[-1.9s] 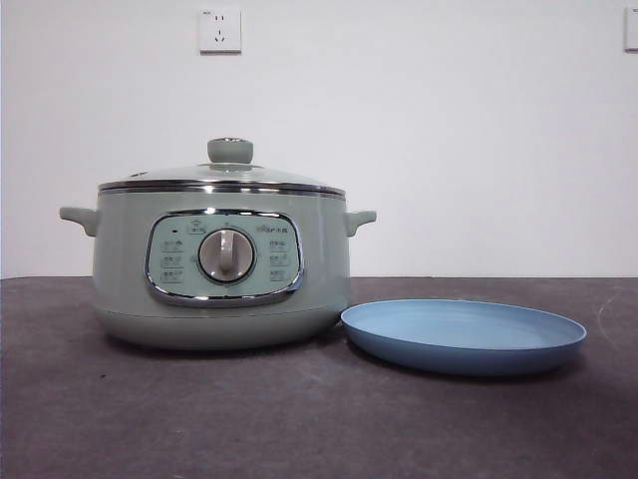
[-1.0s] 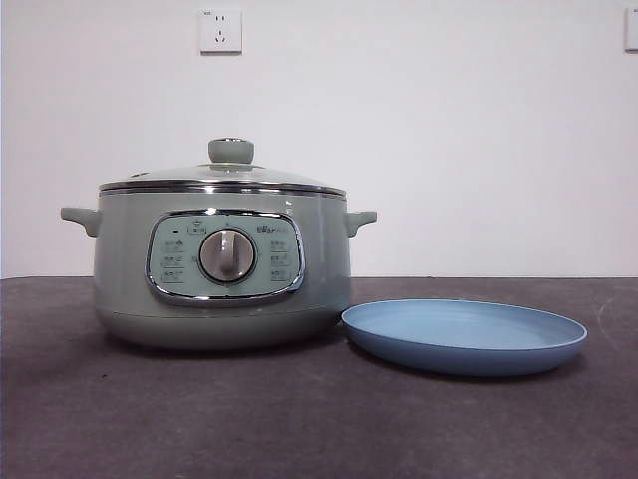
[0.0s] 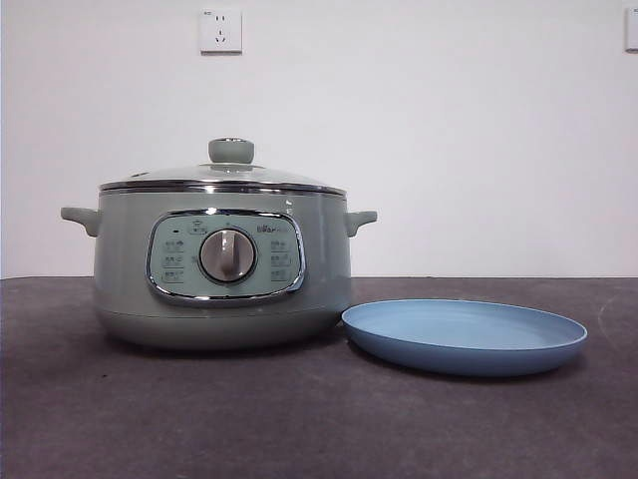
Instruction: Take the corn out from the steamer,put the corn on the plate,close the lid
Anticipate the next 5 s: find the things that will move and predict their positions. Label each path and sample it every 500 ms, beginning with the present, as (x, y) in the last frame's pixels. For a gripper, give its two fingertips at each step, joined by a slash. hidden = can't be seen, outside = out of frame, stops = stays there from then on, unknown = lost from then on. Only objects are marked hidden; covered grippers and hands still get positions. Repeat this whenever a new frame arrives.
glass lid with green knob: (222, 173) (222, 173) (222, 173) (222, 173) (222, 173) (222, 173) (222, 173) (222, 173) (222, 173) (222, 172) (215, 104)
left gripper: outside outside outside outside (176, 60)/(235, 28) (204, 131)/(265, 116) (205, 158)/(267, 148) (201, 165)/(263, 161) (211, 161)/(257, 161) (213, 161)/(256, 160) (209, 107)/(254, 107)

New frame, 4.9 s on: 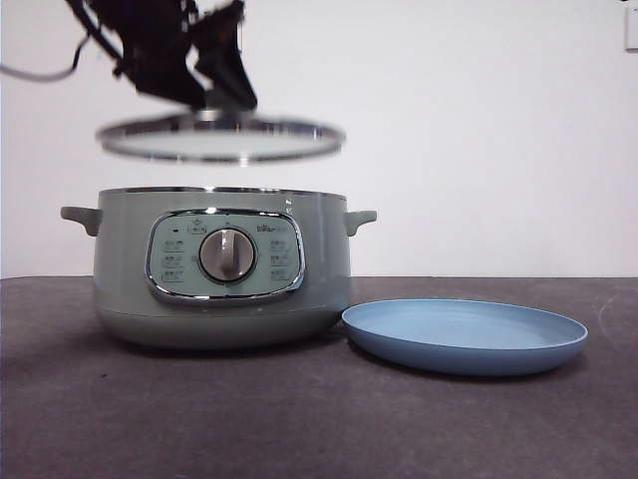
glass lid with green knob: (220, 131) (194, 3) hidden hidden hidden hidden hidden hidden hidden hidden hidden
yellow corn cob: hidden hidden hidden hidden hidden hidden hidden hidden (385, 53) (442, 181) (460, 264)
right gripper: outside outside outside (285, 21)/(352, 76) (194, 122)/(270, 156) (189, 232)/(258, 242) (186, 256)/(252, 266) (217, 235)/(249, 240) (341, 80)/(370, 72) (417, 181)/(447, 174) (434, 263)/(467, 257)

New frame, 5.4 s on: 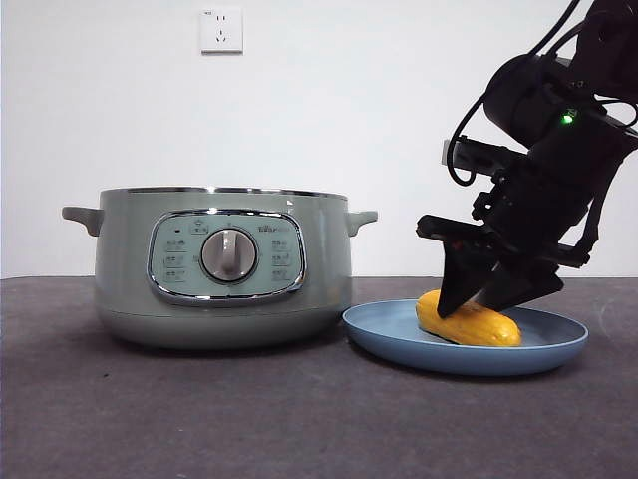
glass lid with green knob: hidden hidden (201, 84) (227, 153) (223, 168) (219, 171) stops
left gripper: outside outside (192, 56)/(239, 50) (218, 137)/(261, 133) (215, 156)/(258, 154) (211, 160)/(255, 158) (205, 163)/(257, 159) (186, 113)/(245, 84) (172, 65)/(231, 14) outside outside
right gripper: (442, 316)/(477, 311) (446, 168)/(527, 188) (489, 11)/(574, 48) outside outside outside outside outside outside outside outside

